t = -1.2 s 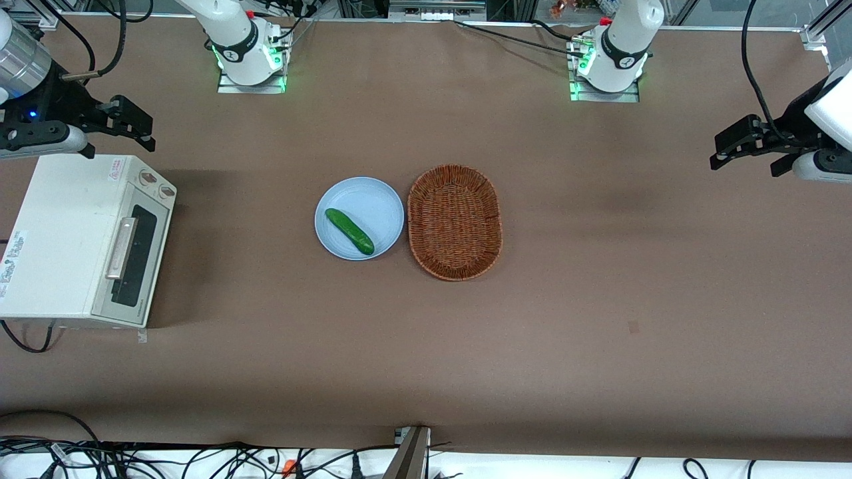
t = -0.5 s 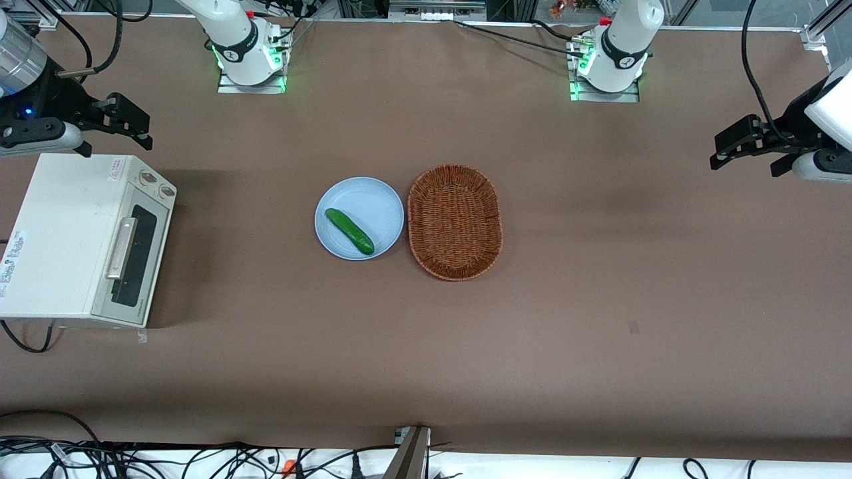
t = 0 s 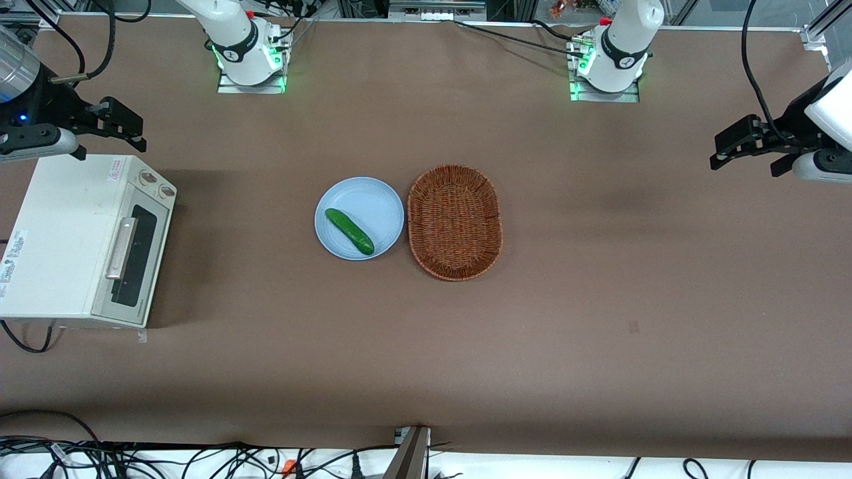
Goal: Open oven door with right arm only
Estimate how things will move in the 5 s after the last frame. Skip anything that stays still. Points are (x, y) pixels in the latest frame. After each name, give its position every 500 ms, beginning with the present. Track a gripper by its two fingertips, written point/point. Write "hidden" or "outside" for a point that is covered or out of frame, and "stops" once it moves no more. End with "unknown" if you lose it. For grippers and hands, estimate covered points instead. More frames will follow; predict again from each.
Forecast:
toaster oven door: (133, 257) (133, 257) (133, 257) (133, 257) (133, 257) (133, 257) (133, 257) (148, 258) (181, 264) stops
gripper: (87, 156)/(141, 148) (86, 155)/(140, 147) (88, 204)/(136, 196) (129, 244)/(138, 243) (124, 244)/(126, 244) (126, 246)/(127, 246) (127, 247)/(128, 247) (159, 251)/(160, 251) (212, 264)/(212, 264) (210, 274)/(226, 277) (143, 226)/(189, 227)

